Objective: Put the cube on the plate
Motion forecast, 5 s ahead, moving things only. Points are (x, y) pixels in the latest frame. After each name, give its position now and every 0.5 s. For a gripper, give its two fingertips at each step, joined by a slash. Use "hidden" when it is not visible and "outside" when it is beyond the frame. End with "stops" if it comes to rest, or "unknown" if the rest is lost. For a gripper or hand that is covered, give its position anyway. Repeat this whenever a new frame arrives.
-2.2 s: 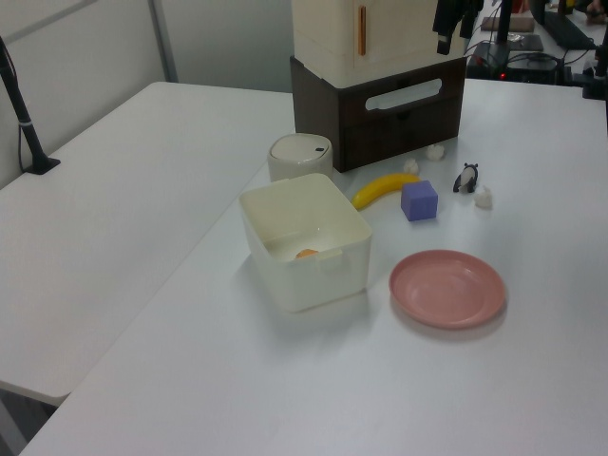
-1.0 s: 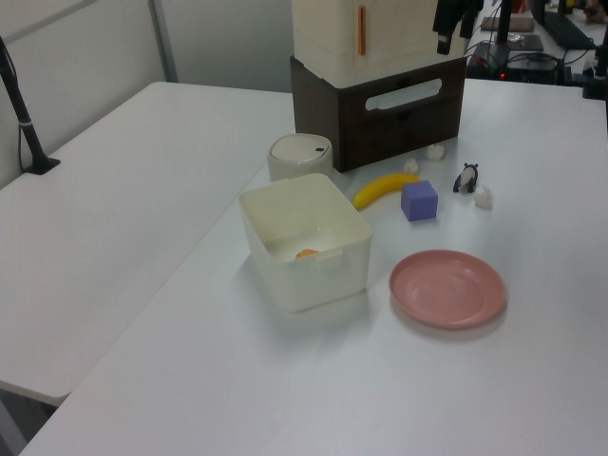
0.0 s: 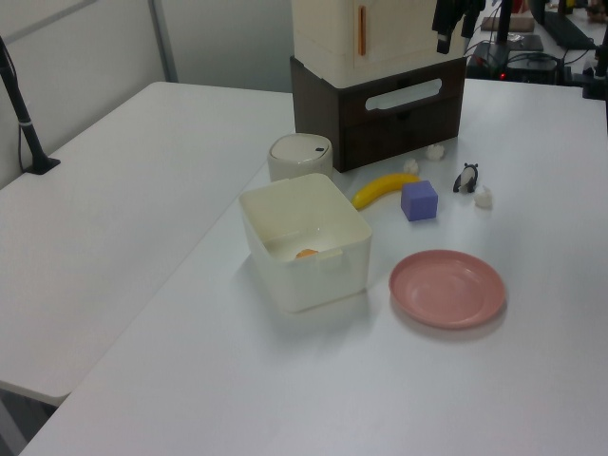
gripper: (466, 37)/(443, 52) (465, 32)/(442, 49) (465, 31)/(443, 49) (461, 34)/(441, 53) (460, 58)/(444, 80) (455, 108)/(444, 134) (443, 151)/(435, 178) (436, 175)/(430, 205) (426, 182)/(419, 214) (425, 179)/(417, 211) (426, 184)/(419, 213)

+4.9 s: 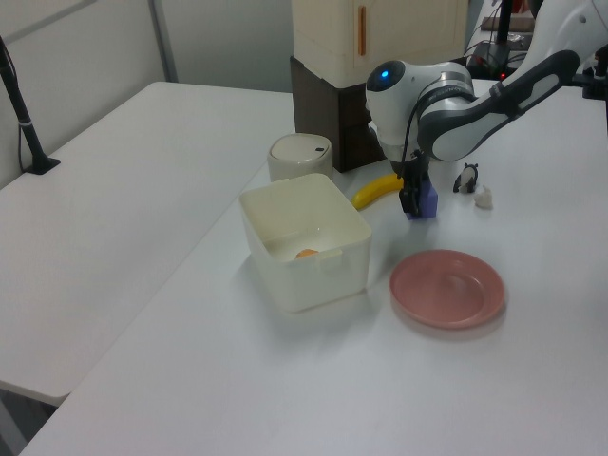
purple cube: (420, 200) (418, 200) (421, 199) (431, 213) (447, 238) (452, 268) stops
gripper: (426, 183)/(419, 213) (424, 187)/(419, 210) (424, 185)/(418, 207) (438, 191)/(436, 216) (450, 223)/(448, 251) (455, 224)/(451, 268) (436, 189)/(422, 227) (443, 69)/(414, 91) outside/(460, 2) (490, 1)/(461, 12) (488, 2)/(462, 12)

